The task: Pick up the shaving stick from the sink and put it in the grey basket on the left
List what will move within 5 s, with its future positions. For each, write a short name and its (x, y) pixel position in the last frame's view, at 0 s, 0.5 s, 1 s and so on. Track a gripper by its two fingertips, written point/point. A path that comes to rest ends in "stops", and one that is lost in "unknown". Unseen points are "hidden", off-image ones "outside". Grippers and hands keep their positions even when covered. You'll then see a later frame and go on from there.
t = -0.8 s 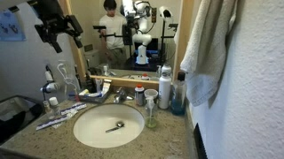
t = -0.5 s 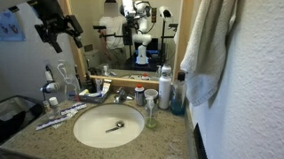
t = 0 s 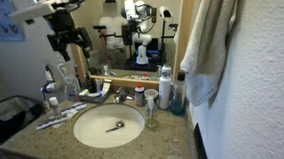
dark shaving razor: (115, 129) (115, 129) (115, 129) (115, 129) (115, 129) (115, 129) (115, 129) (115, 129) (112, 127) (106, 122) (99, 117)
gripper: (88, 58)/(70, 61) (110, 85)/(95, 84) (111, 105)/(100, 100) (109, 114)/(101, 108) (109, 126)/(102, 119) (111, 131)/(105, 124) (112, 134)/(107, 129) (111, 131)/(110, 130) (111, 131)/(110, 130) (106, 126)/(105, 124) (97, 121)/(96, 120)

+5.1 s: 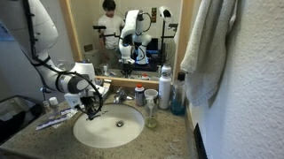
dark shaving razor: (97, 115) (86, 104) (85, 95) (85, 95) (87, 94) (90, 93) (93, 93) stops
gripper: (92, 119)/(91, 118) (82, 109)/(81, 108) (81, 98)/(79, 98) (84, 99)/(82, 99) (84, 96)/(82, 96) (88, 94)/(86, 94) (95, 94)/(93, 95) (98, 93)/(96, 94) (101, 91)/(93, 95) (102, 87)/(90, 92) (92, 84)/(79, 86)

